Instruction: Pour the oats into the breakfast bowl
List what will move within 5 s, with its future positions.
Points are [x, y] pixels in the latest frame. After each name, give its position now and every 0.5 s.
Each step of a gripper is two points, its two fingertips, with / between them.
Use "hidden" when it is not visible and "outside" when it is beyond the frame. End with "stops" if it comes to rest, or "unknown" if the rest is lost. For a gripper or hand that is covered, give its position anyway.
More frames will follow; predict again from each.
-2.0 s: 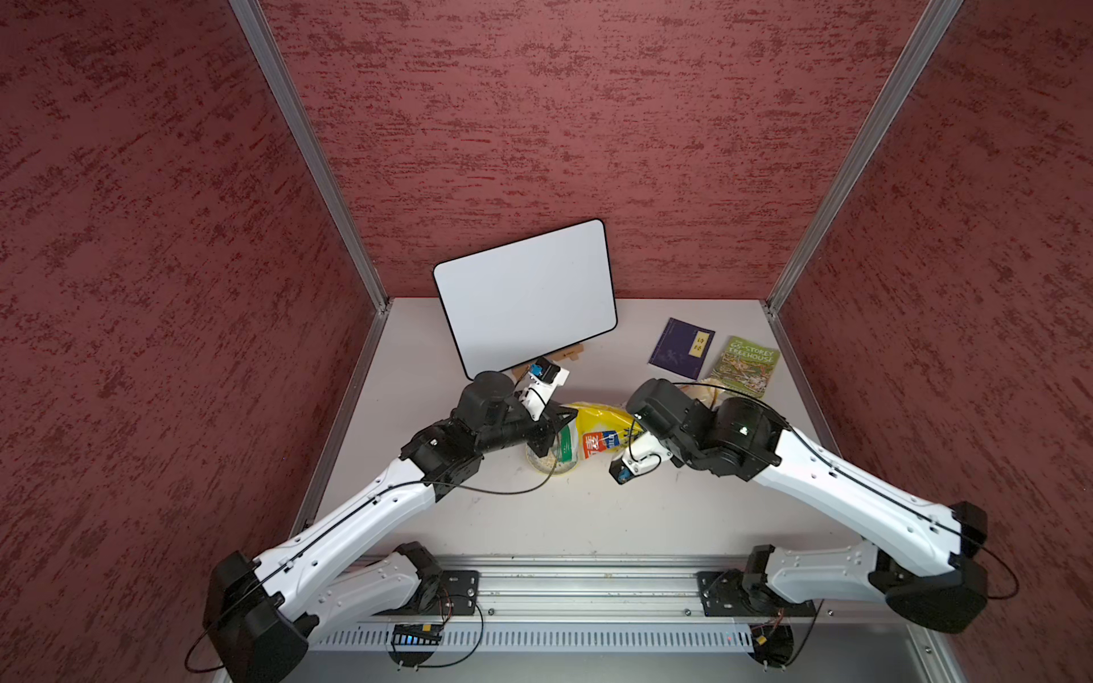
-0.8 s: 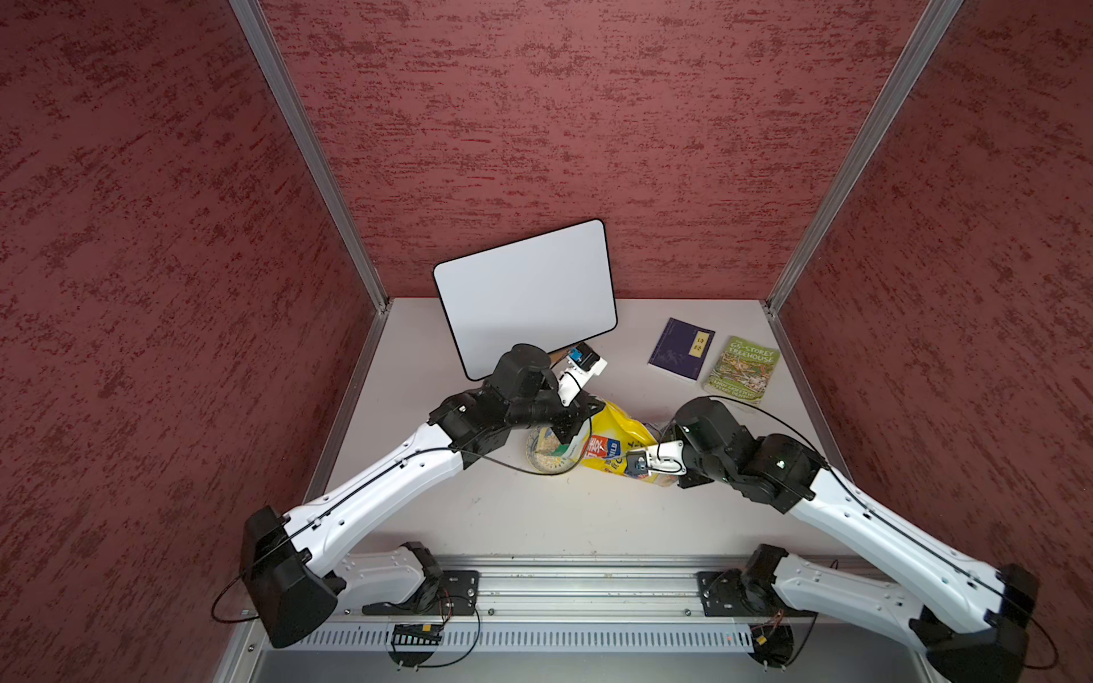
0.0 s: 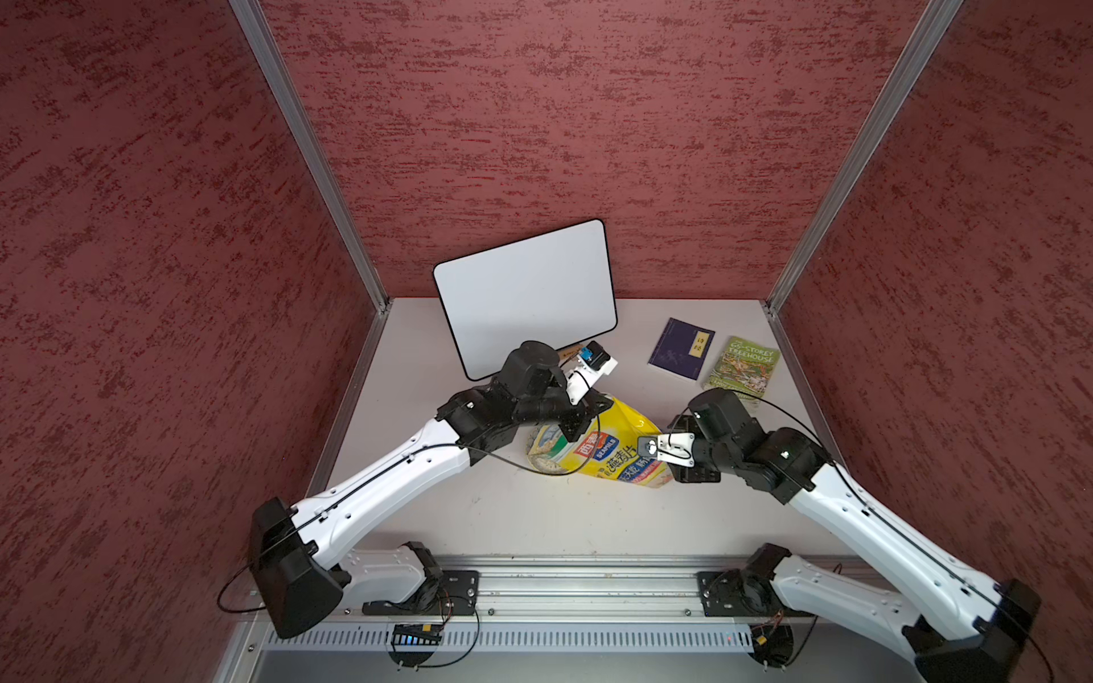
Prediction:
yellow bag of oats: [615, 446] [617, 446] [617, 443] [621, 440] [631, 434] [638, 429] [632, 427] [622, 423] [616, 421] [615, 418] [604, 420]
robot's left gripper: [610, 402]/[612, 404] [611, 401]/[612, 402] [612, 400]/[613, 401] [608, 396]/[609, 398] [598, 402]/[599, 403] [598, 398]/[599, 400] [594, 400]/[595, 402] [579, 402]/[581, 403] [576, 402]/[578, 403] [578, 400]/[579, 401] [565, 407]/[566, 408]
robot's right gripper: [670, 463]/[670, 429] [670, 472]/[671, 423] [668, 480]/[671, 432] [668, 451]/[668, 443] [685, 436]/[685, 430] [693, 424]/[692, 418] [686, 413]/[685, 407] [668, 407]/[666, 402] [659, 399]/[657, 393] stops

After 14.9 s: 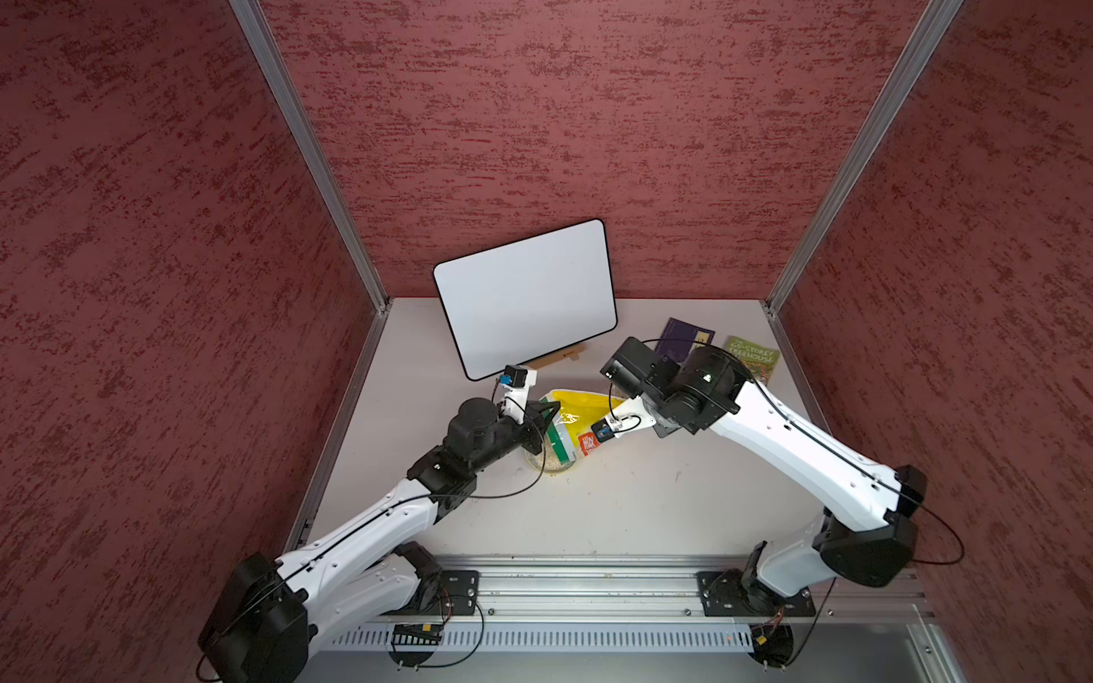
yellow bag of oats: [598, 420] [594, 425] [596, 422] [597, 420] [599, 419] [603, 421] [609, 424] [616, 428] [624, 431] stops
robot's left gripper: [557, 404]/[558, 405] [554, 410]/[555, 411] [555, 405]/[556, 406] [557, 401]/[558, 402] [558, 401]/[559, 402] [559, 400]/[561, 401] [559, 399]/[560, 400] [571, 403]/[572, 404] [589, 395]/[590, 396] [599, 390]/[601, 391] [599, 386]/[601, 387]
robot's right gripper: [657, 395]/[654, 390] [655, 399]/[651, 394] [655, 392]/[652, 387] [657, 390]/[654, 385] [658, 391]/[655, 385] [658, 389]/[655, 384] [665, 402]/[662, 397] [679, 423]/[678, 417] [678, 439]/[678, 433] [677, 443]/[678, 436] [673, 447]/[677, 423]

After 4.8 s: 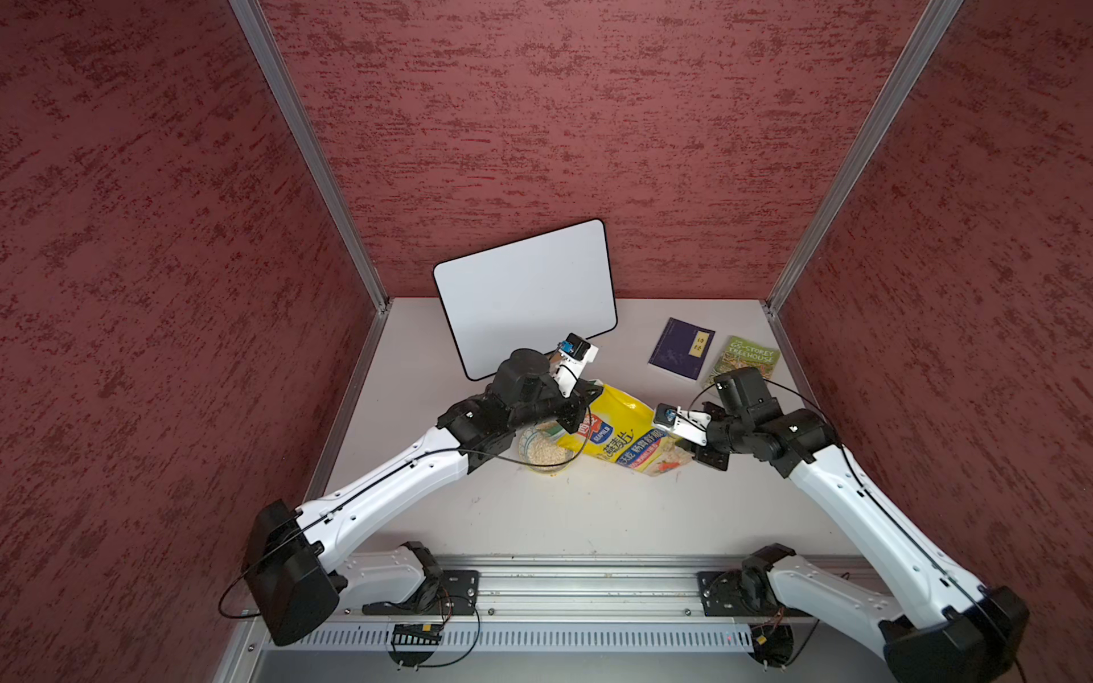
yellow bag of oats: [628, 434] [632, 436] [636, 437] [638, 438] [639, 438] [635, 437] [635, 437] [635, 437] [636, 434] [637, 420] [628, 408]
robot's left gripper: [600, 388]/[601, 389] [600, 385]/[601, 386] [604, 388]/[605, 389] [605, 389]/[606, 390] [602, 385]/[609, 391] [533, 368]/[553, 381] [529, 397]/[544, 403] [541, 404]/[553, 409] [552, 406]/[553, 406] [563, 391]/[564, 391] [574, 380]/[575, 381]
robot's right gripper: [678, 444]/[680, 431] [652, 437]/[660, 394] [608, 416]/[614, 388] [614, 397]/[614, 397] [622, 402]/[622, 402] [629, 405]/[629, 404] [631, 405]/[631, 405] [632, 406]/[632, 405] [636, 402]/[636, 402] [661, 390]/[662, 390] [667, 383]/[667, 383]

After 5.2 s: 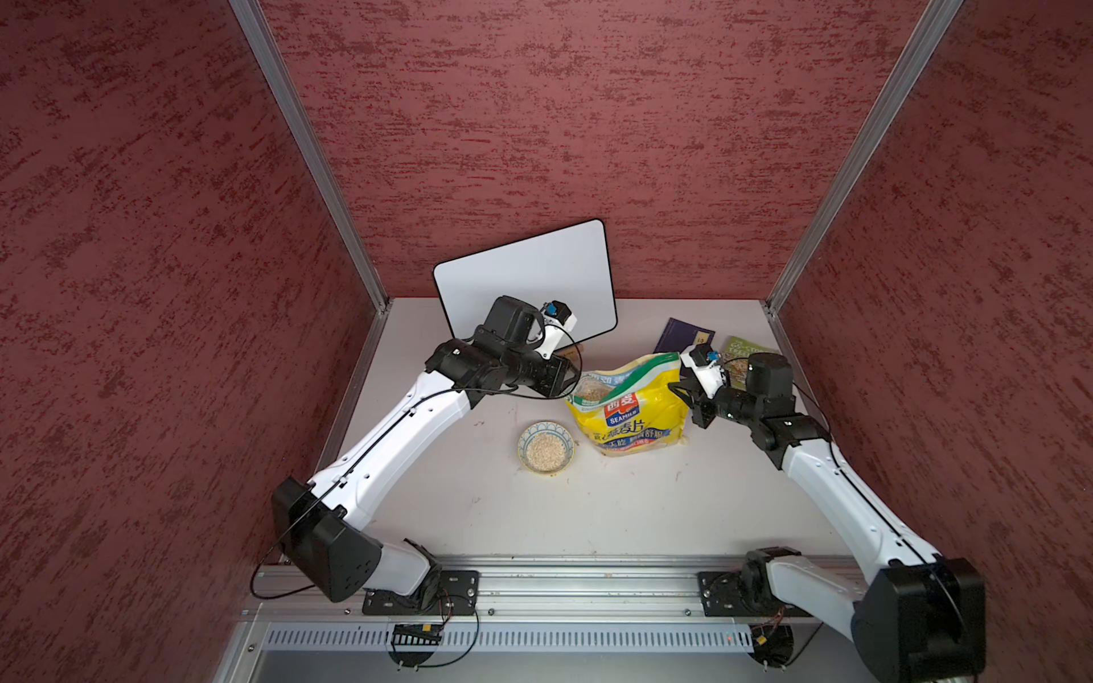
yellow bag of oats: [628, 406] [627, 406] [628, 405] [632, 405] [627, 415] [625, 418] [624, 420] [623, 421] [623, 427] stops
robot's left gripper: [565, 369]/[579, 376] [547, 371]/[566, 411] [564, 365]/[572, 400] [569, 387]/[570, 388] [571, 389]/[571, 390] [581, 395]/[581, 396] [577, 396]/[577, 397] [574, 397]/[574, 398] [562, 404]/[563, 405] [557, 402]/[559, 407] [580, 374]/[592, 417]
robot's right gripper: [669, 384]/[669, 384] [669, 384]/[669, 384] [670, 383]/[670, 383] [675, 381]/[675, 381] [684, 376]/[686, 373] [664, 391]/[682, 342] [663, 408]/[666, 358] [652, 394]/[650, 373] [668, 385]/[668, 384] stops

